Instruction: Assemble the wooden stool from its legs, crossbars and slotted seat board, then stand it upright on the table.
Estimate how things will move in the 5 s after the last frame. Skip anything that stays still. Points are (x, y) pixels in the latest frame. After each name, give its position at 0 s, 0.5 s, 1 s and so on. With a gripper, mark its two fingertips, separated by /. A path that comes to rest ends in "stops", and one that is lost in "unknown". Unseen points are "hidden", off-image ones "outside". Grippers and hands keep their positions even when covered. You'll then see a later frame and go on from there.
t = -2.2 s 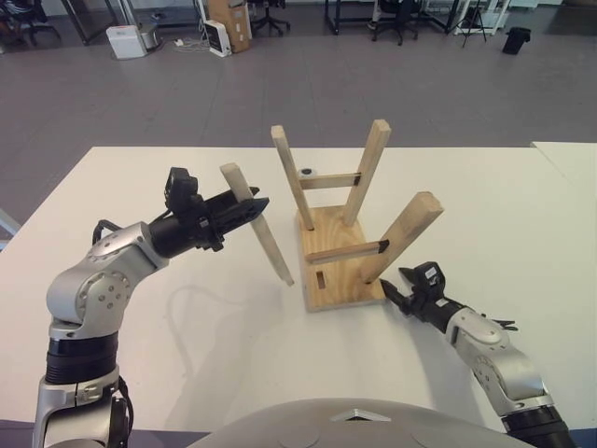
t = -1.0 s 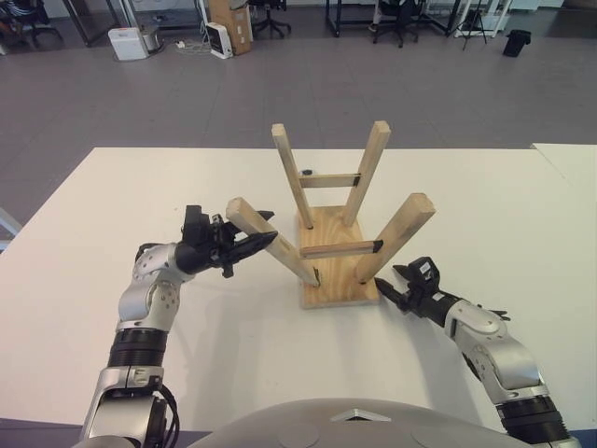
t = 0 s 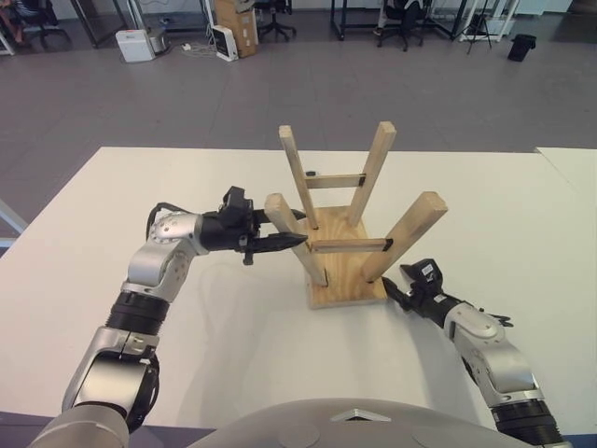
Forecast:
wooden stool leg: (298, 240) (301, 242) (310, 255) (320, 271) (341, 278) (367, 272) (372, 269) (372, 269) (358, 267) (313, 258) (313, 252)
wooden stool with slotted seat: (352, 228) (351, 228) (353, 234) (356, 242) (359, 243) (362, 237) (363, 236) (362, 236) (357, 235) (342, 235) (336, 232)
left gripper: (308, 237)/(306, 216) (316, 242)/(314, 220) (321, 267)/(313, 240) (324, 297)/(310, 266) (328, 305)/(309, 273) (329, 293)/(308, 263) (326, 295)/(304, 265) (330, 290)/(310, 253) (334, 278)/(321, 221) (359, 252)/(335, 198) (360, 251)/(334, 203)
right gripper: (382, 276)/(399, 265) (380, 277)/(398, 265) (405, 249)/(419, 235) (437, 213)/(444, 197) (443, 190)/(456, 175) (407, 211)/(427, 186) (387, 216)/(401, 176) (443, 91)/(483, 69) (445, 214)/(470, 185) (413, 233)/(434, 197) (404, 228)/(426, 198)

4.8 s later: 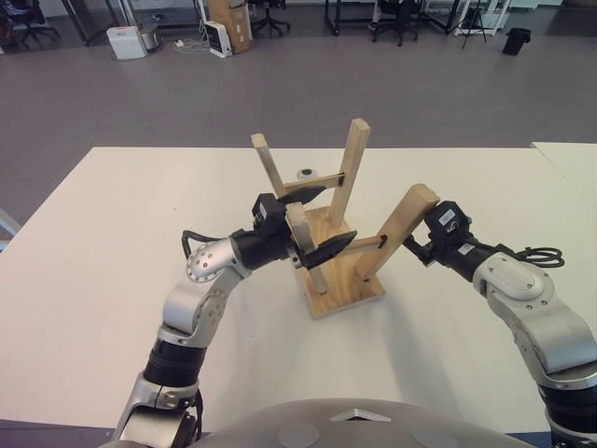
wooden stool leg: (307, 247) (321, 259) (321, 259) (332, 269) (344, 279) (351, 285) (347, 285) (349, 285) (350, 285) (358, 265) (368, 241)
wooden stool with slotted seat: (339, 230) (332, 236) (332, 236) (327, 240) (323, 245) (320, 247) (316, 247) (318, 247) (318, 247) (316, 237) (313, 224)
left gripper: (357, 231)/(326, 188) (365, 279)/(344, 225) (294, 189)/(305, 107) (306, 206)/(311, 125) (319, 224)/(318, 143) (378, 220)/(362, 144) (349, 306)/(342, 236) (222, 111)/(184, 75) (243, 209)/(220, 185) (257, 248)/(238, 222) (259, 248)/(237, 220)
right gripper: (399, 236)/(420, 207) (411, 217)/(436, 184) (434, 117)/(469, 98) (417, 89)/(453, 73) (399, 62)/(436, 48) (424, 47)/(462, 39) (396, 101)/(431, 89) (494, 99)/(536, 92) (421, 269)/(439, 248) (390, 287)/(407, 269) (383, 256)/(406, 245)

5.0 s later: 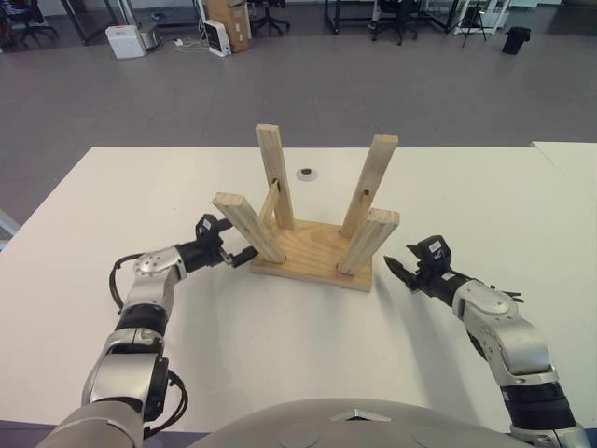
wooden stool leg: (368, 241) (373, 242) (377, 211) (378, 184) (377, 197) (376, 205) hidden hidden (374, 200) (372, 186) (370, 178)
wooden stool with slotted seat: (313, 224) (317, 225) (325, 220) (331, 221) (330, 236) (332, 238) (336, 222) (340, 205) (334, 158) (332, 148) (331, 142)
left gripper: (259, 248)/(237, 220) (255, 258)/(234, 234) (255, 246)/(233, 224) (258, 243)/(239, 221) (265, 276)/(254, 252) (269, 287)/(262, 265) (267, 263)/(260, 254) (266, 240)/(258, 244) (286, 157)/(284, 177) (293, 141)/(290, 160) (289, 155)/(284, 173)
right gripper: (383, 256)/(406, 245) (378, 274)/(399, 261) (390, 266)/(410, 254) (401, 261)/(419, 248) (393, 286)/(405, 267) (393, 290)/(402, 271) (406, 261)/(417, 249) (419, 232)/(431, 228) (402, 151)/(405, 173) (421, 173)/(426, 197) (422, 194)/(431, 216)

